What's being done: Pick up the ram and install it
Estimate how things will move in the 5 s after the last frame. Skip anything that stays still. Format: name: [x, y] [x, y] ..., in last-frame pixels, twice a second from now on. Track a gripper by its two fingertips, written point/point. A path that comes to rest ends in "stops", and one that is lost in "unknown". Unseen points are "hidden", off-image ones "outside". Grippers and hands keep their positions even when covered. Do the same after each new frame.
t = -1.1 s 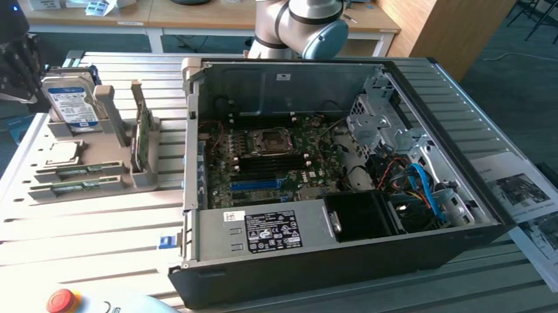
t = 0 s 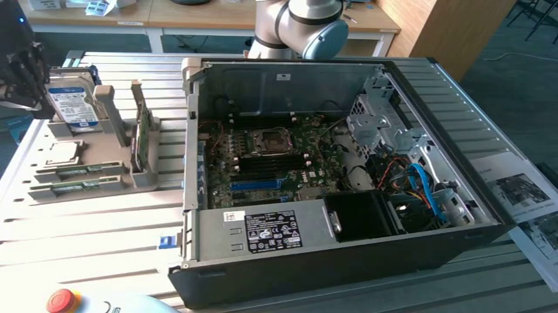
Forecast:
gripper: [47, 117]/[47, 117] [49, 120]/[49, 120] [50, 123]/[50, 123] [52, 126]/[52, 126] [54, 128]/[54, 128] [55, 130]/[55, 130] [57, 133]/[57, 133] [58, 135]/[58, 135] [59, 137]/[59, 137] [60, 138]/[60, 139] [62, 140]/[62, 140]

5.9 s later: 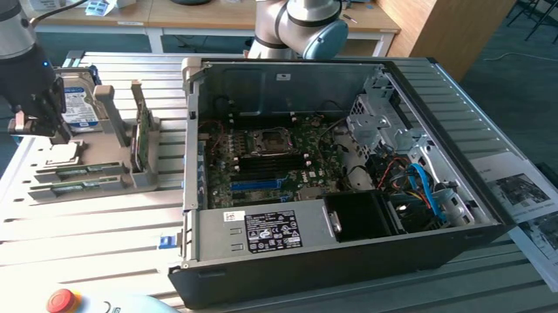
gripper: [63, 142]/[63, 142] [62, 144]/[62, 144] [60, 149]/[60, 150] [58, 155]/[58, 155] [56, 161]/[55, 161] [54, 165]/[54, 165] [54, 164]/[53, 166] [56, 160]/[52, 170] [56, 160]/[52, 170] [59, 162]/[55, 172] [66, 163]/[62, 173]

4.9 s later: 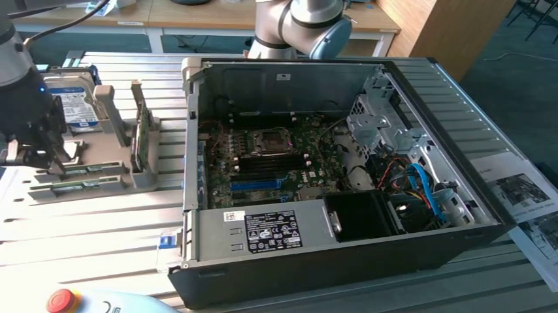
gripper: [65, 163]/[60, 173] [71, 163]/[67, 173] [72, 163]/[68, 173] [73, 163]/[69, 173] [74, 162]/[70, 172] [74, 162]/[70, 172] [74, 162]/[71, 172] [75, 163]/[71, 173] [76, 165]/[73, 175] [76, 165]/[73, 175] [83, 165]/[80, 175]

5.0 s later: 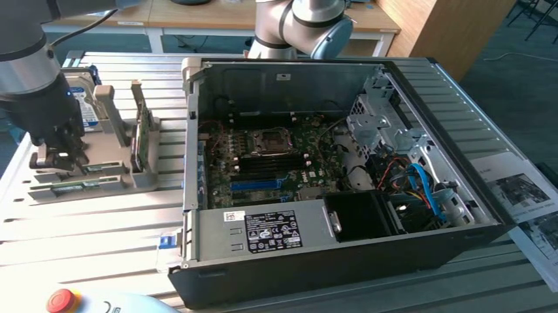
gripper: [83, 165]/[80, 175] [83, 165]/[80, 175] [85, 167]/[82, 177] [86, 169]/[83, 179] [88, 172]/[85, 182] stops

